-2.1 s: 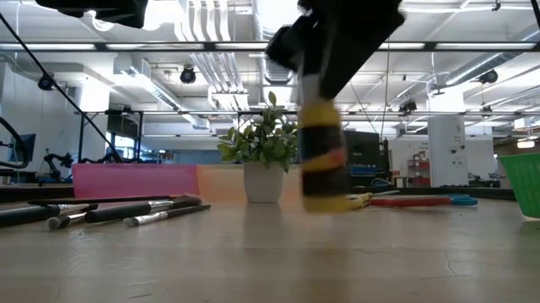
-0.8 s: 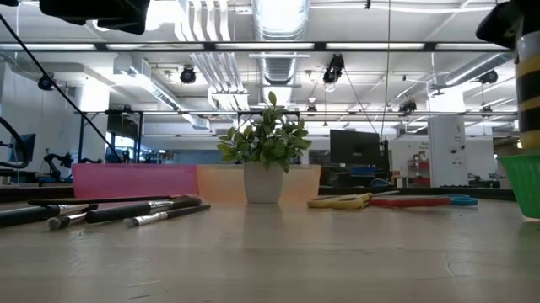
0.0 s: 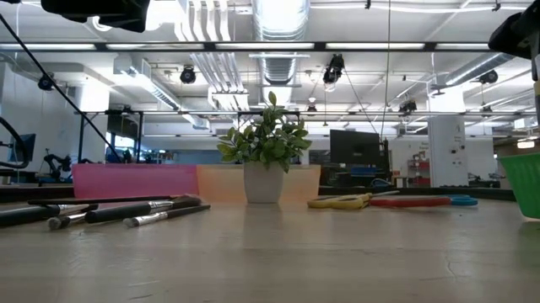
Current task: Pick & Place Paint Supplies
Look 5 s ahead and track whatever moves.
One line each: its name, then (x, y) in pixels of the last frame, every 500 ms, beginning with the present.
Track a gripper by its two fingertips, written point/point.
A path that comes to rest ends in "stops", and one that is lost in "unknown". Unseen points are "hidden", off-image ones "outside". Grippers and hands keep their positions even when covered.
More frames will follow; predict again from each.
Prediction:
robot's right gripper: outside outside outside outside outside outside/(533, 116) (488, 61)/(464, 81) (416, 85)/(410, 100) (398, 136)/(401, 147) (394, 160)/(396, 168) (420, 177)/(421, 180)

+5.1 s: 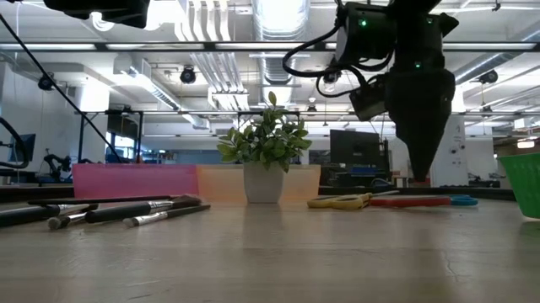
robot's right gripper: (419, 176)/(420, 180) (414, 176)/(416, 181) (386, 169)/(387, 177) (368, 163)/(355, 168) (363, 166)/(351, 169) (379, 180)/(375, 176) (389, 181)/(385, 179) (385, 187)/(379, 183) (389, 191)/(378, 183) (393, 203)/(381, 195) (393, 208)/(382, 201)

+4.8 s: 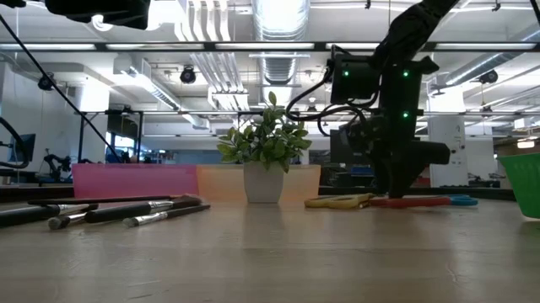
yellow-handled scissors: (349, 200) (351, 199) (352, 198) (354, 198) (344, 154) (315, 39) (320, 13) (316, 10) (313, 7) (311, 5) (307, 5)
robot's left gripper: (146, 7)/(131, 3) (146, 7)/(131, 3) (146, 7)/(131, 4) (146, 7)/(131, 4) (149, 3)/outside outside outside outside outside outside outside
robot's right gripper: (393, 208)/(381, 200) (391, 207)/(388, 205) (392, 207)/(390, 206) (393, 205)/(390, 204) (390, 172)/(387, 171) (348, 78)/(345, 78) (358, 51)/(354, 53) (350, 41)/(345, 44) (341, 46)/(336, 48) (340, 40)/(335, 43) (334, 34)/(329, 37)

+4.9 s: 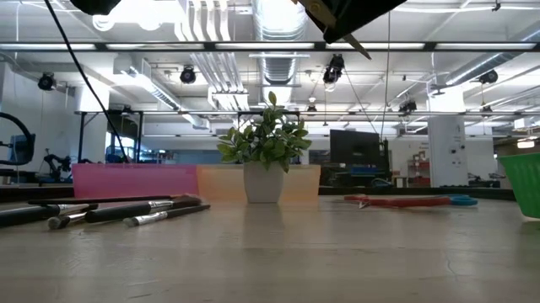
yellow-handled scissors: (309, 3) (299, 11) (295, 6) (288, 6) (260, 21) (231, 36) (203, 58) (173, 99) (152, 139) (148, 145) hidden
robot's left gripper: outside outside outside outside outside (208, 6)/(206, 8) (192, 28)/(192, 30) (171, 82)/(171, 84) (150, 122)/(151, 123) (152, 118)/(157, 127) (161, 105)/(172, 117)
robot's right gripper: (335, 35)/(331, 38) (322, 45)/(318, 48) (314, 36)/(310, 39) (310, 29)/(302, 35) outside/(280, 21) outside/(295, 9) outside/(309, 21) (338, 14)/(314, 46) (334, 16)/(312, 47) (333, 16)/(311, 47) (339, 22)/(316, 51)

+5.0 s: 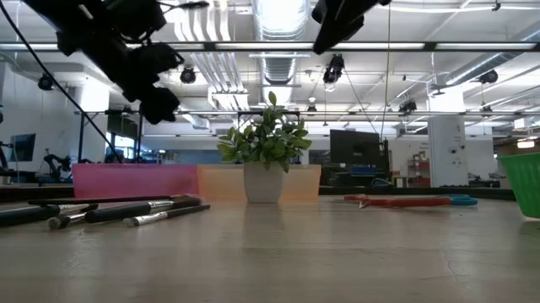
red-handled scissors: (398, 201) (398, 201) (398, 201) (398, 201) (398, 201) (398, 201) (396, 200) (393, 192) (411, 167) (413, 162) (401, 133)
robot's left gripper: (161, 105)/(172, 117) (200, 64)/(187, 58) (206, 22)/(192, 7) stops
robot's right gripper: (339, 22)/(316, 51) (386, 82)/(365, 94) (344, 118)/(359, 131) (351, 157)/(374, 166) (352, 176)/(377, 184) (350, 194)/(376, 200) (348, 206)/(369, 206) (374, 200)/(377, 200) (393, 166)/(394, 166) (393, 171)/(393, 171) (379, 148)/(379, 148)

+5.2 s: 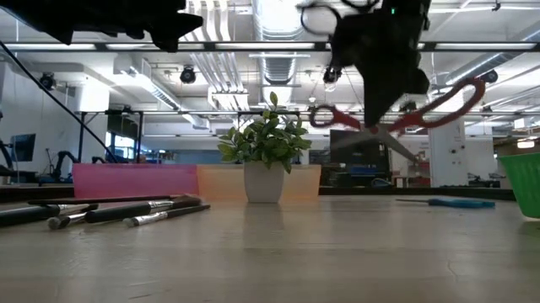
red-handled scissors: (396, 122) (363, 58) (327, 36) (310, 32) (309, 28) (252, 67) (207, 86) (179, 91) (159, 114) (144, 131) (129, 148)
robot's left gripper: (202, 19)/(185, 3) (211, 11)/outside (238, 10)/outside (255, 11)/outside (244, 3)/(242, 0) (217, 30)/(216, 29) (166, 50)/(165, 49) (140, 58)/(140, 57) (134, 83)/(135, 83) (135, 116)/(136, 115) (119, 119)/(137, 120)
robot's right gripper: (372, 128)/(372, 128) (337, 44)/(337, 44) (302, 31)/(302, 31) (285, 22)/(285, 22) (284, 21)/(284, 21) (288, 8)/(289, 10) outside outside stops

